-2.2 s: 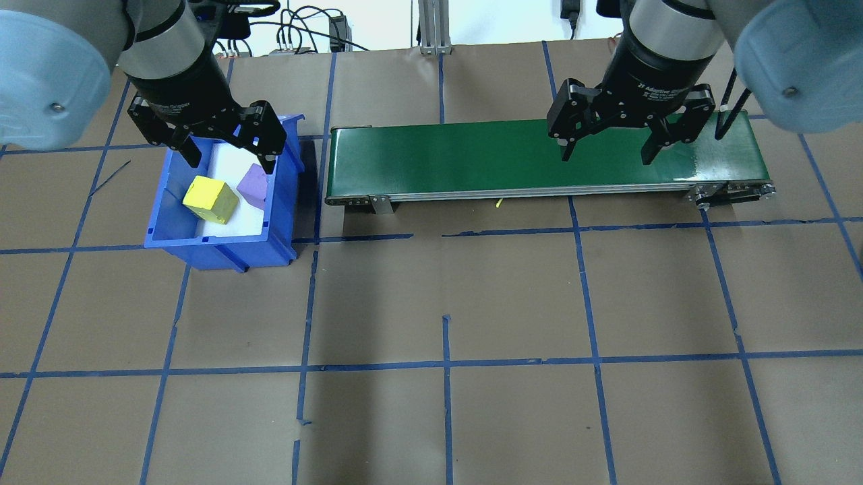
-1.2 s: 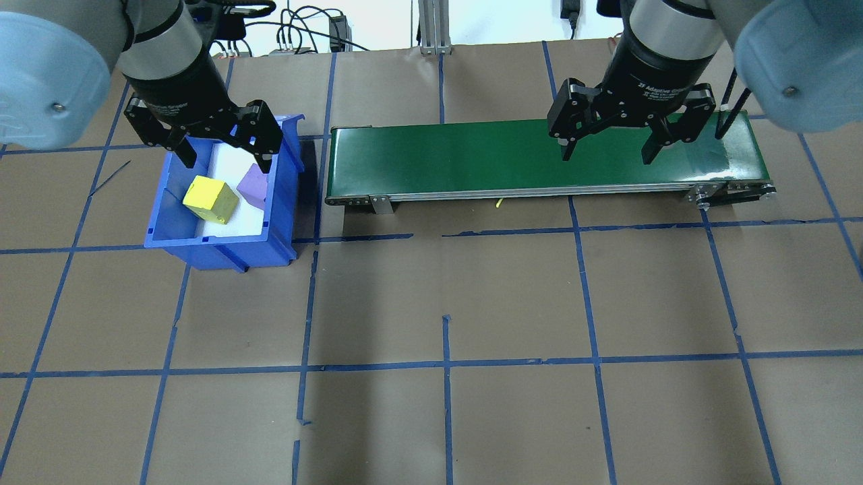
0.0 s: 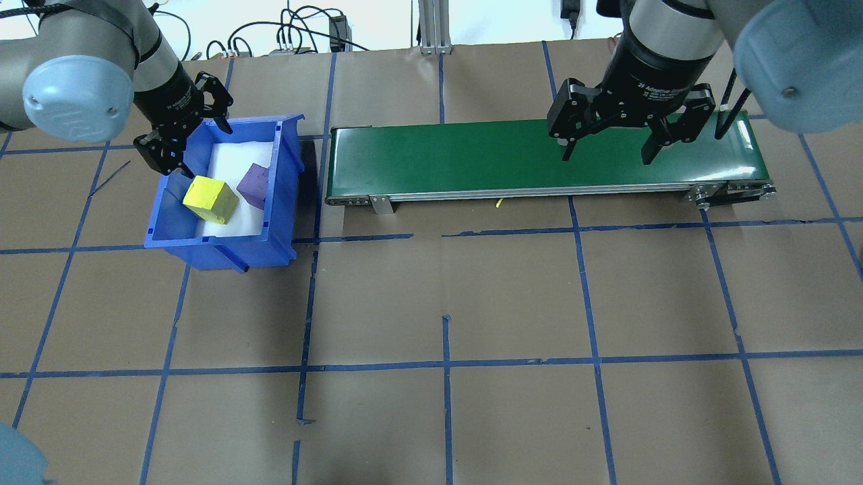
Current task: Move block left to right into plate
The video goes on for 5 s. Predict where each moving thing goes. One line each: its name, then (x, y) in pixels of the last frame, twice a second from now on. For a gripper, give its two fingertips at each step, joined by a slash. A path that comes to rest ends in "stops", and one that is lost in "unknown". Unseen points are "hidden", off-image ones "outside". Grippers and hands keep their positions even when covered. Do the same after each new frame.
purple cube: (258, 186) (258, 186) (258, 186) (258, 186) (258, 186) (255, 182) (246, 169) (238, 137) (307, 124) (345, 148) (364, 162)
robot's left gripper: (189, 173)/(225, 132) (219, 180)/(234, 135) (234, 199)/(246, 157) (243, 201)/(254, 160) (248, 207)/(259, 168) (260, 202)/(263, 190) (243, 176)/(247, 165) (225, 140)/(232, 127) (300, 131)/(310, 118) (336, 154)/(361, 143) (339, 162)/(382, 153)

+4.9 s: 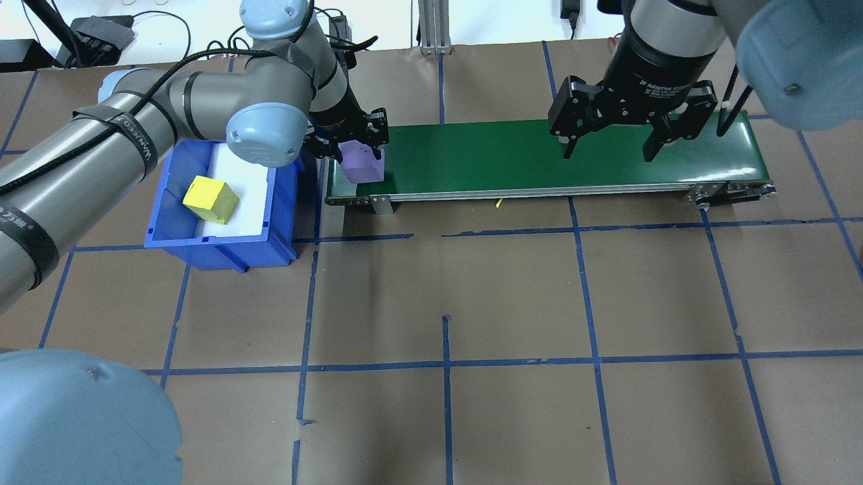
purple cube: (361, 162) (380, 164) (397, 163) (415, 162) (432, 161) (450, 160) (468, 160) (487, 159) (506, 158) (524, 157) (542, 156)
yellow cube: (210, 199) (210, 199) (210, 199) (210, 199) (210, 199) (210, 199) (211, 199) (212, 198) (221, 154) (276, 108) (346, 129)
robot's left gripper: (339, 162)/(382, 152) (334, 146)/(380, 137) (259, 153)/(311, 137) (195, 186)/(233, 148) (207, 192)/(220, 149) (199, 205)/(211, 165) (200, 214)/(216, 176) (213, 213)/(217, 202) (213, 168)/(217, 160) (270, 106)/(276, 98) (357, 131)/(363, 120)

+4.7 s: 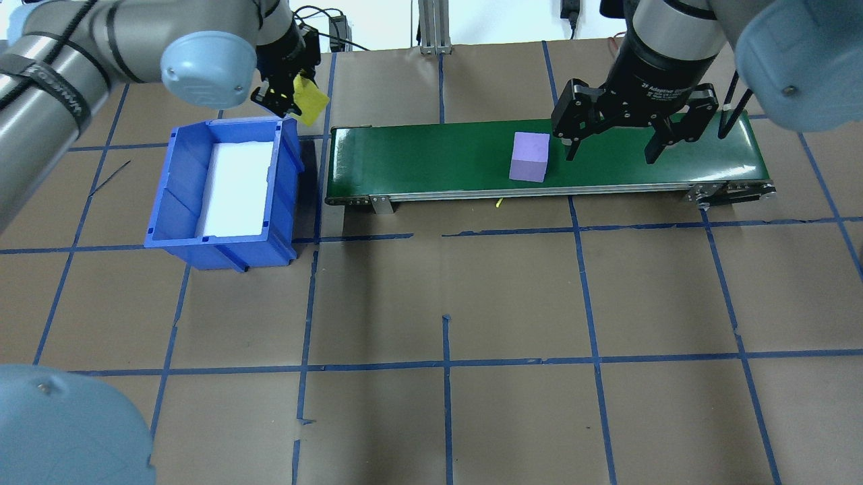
purple cube: (530, 156) (548, 156) (566, 155) (585, 154) (603, 154) (623, 153) (643, 152) (662, 151) (684, 151) (705, 150) (724, 149)
yellow cube: (305, 100) (366, 143) (375, 157) (387, 159) (404, 158) (423, 157) (442, 156) (462, 155) (479, 154) (497, 154) (516, 153)
robot's left gripper: (304, 107)/(310, 99) (369, 149)/(377, 136) (368, 181)/(390, 141) (363, 157)/(386, 114) (307, 136)/(339, 93) (231, 135)/(283, 107) (200, 158)/(265, 151) (209, 164)/(275, 160) (223, 168)/(289, 165) (223, 175)/(289, 172) (221, 175)/(287, 173)
robot's right gripper: (570, 155)/(645, 158) (592, 151)/(666, 156) (627, 142)/(698, 152) (645, 134)/(714, 144) (667, 127)/(732, 134) (657, 125)/(716, 129) (650, 132)/(706, 137) (644, 137)/(697, 141) (665, 155)/(718, 157) (692, 154)/(742, 155) (702, 153)/(716, 152)

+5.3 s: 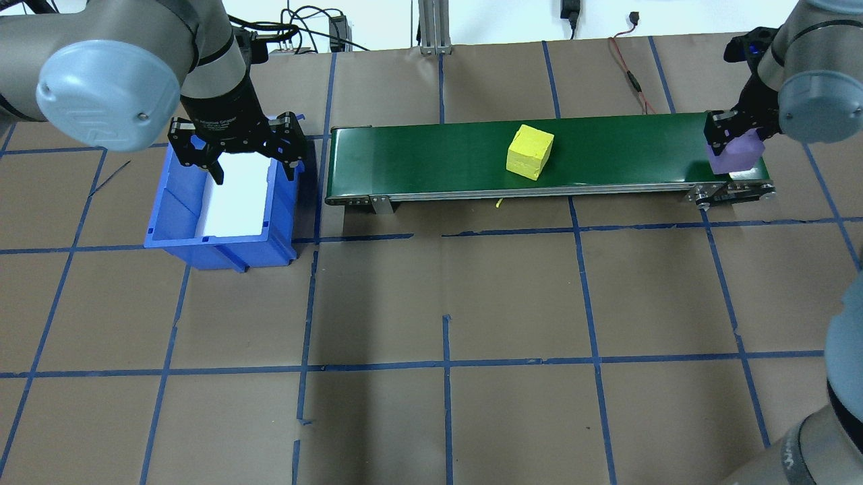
purple cube: (735, 148) (831, 170) hidden hidden hidden hidden hidden hidden hidden hidden hidden
yellow cube: (530, 152) (547, 151) (565, 150) (583, 150) (602, 150) (620, 148) (639, 148) (658, 147) (676, 145) (696, 145) (714, 144)
robot's left gripper: (223, 178)/(289, 175) (227, 174)/(292, 170) (249, 169)/(313, 162) (253, 173)/(317, 166) (254, 175)/(318, 168) (253, 174)/(316, 168) (252, 175)/(315, 168) (252, 177)/(316, 171) (259, 181)/(323, 173) stops
robot's right gripper: (726, 152)/(738, 151) (846, 180)/(860, 179) outside outside outside outside outside outside (791, 146)/(851, 146) (722, 129)/(777, 136) (711, 121)/(761, 134)

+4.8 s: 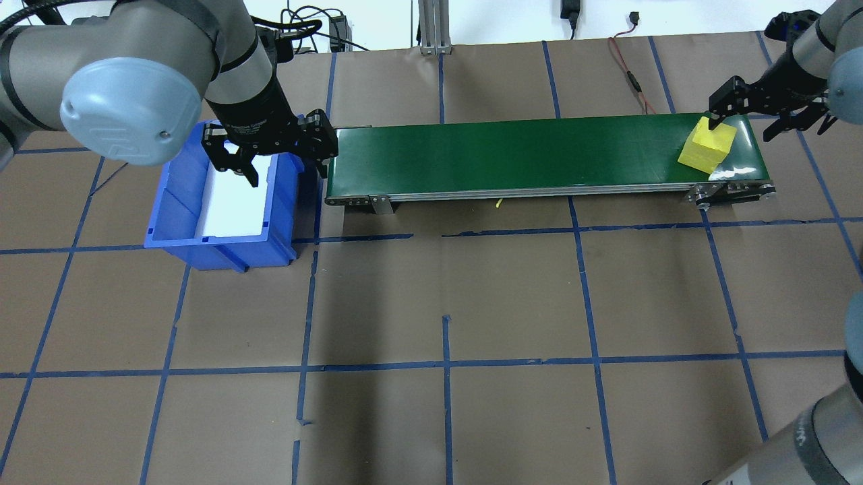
yellow cube: (707, 144) (723, 144) (733, 144) (775, 160) hidden hidden hidden hidden hidden hidden hidden
robot's right gripper: (712, 126)/(763, 137) (709, 125)/(756, 138) (722, 145)/(732, 148) (757, 152)/(769, 153) outside outside outside outside outside outside outside

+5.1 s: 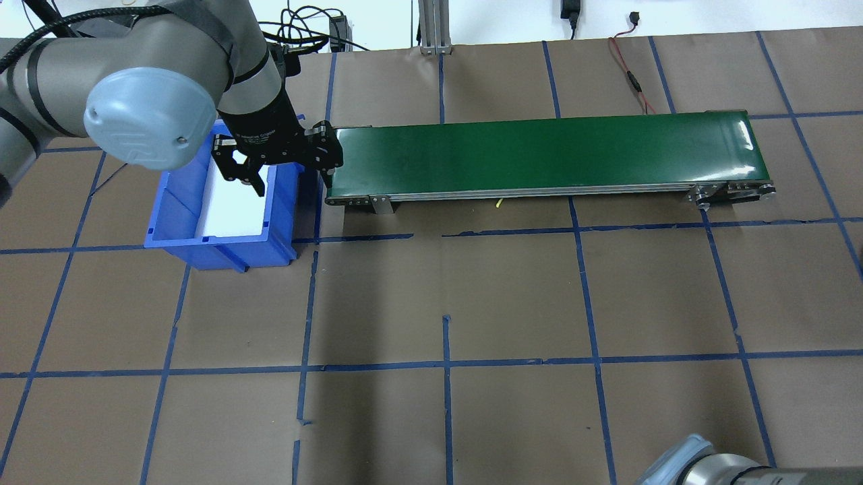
robot's left gripper: (265, 191)/(327, 183) (264, 190)/(326, 182) (263, 184)/(325, 176) (258, 180)/(322, 173) (250, 175)/(315, 169) (239, 156)/(307, 153) stops
robot's right gripper: outside (858, 199)/outside (730, 162)/(802, 158) (637, 159)/(712, 160) (600, 142)/(673, 144) (609, 140)/(682, 144) (611, 143)/(685, 148) stops

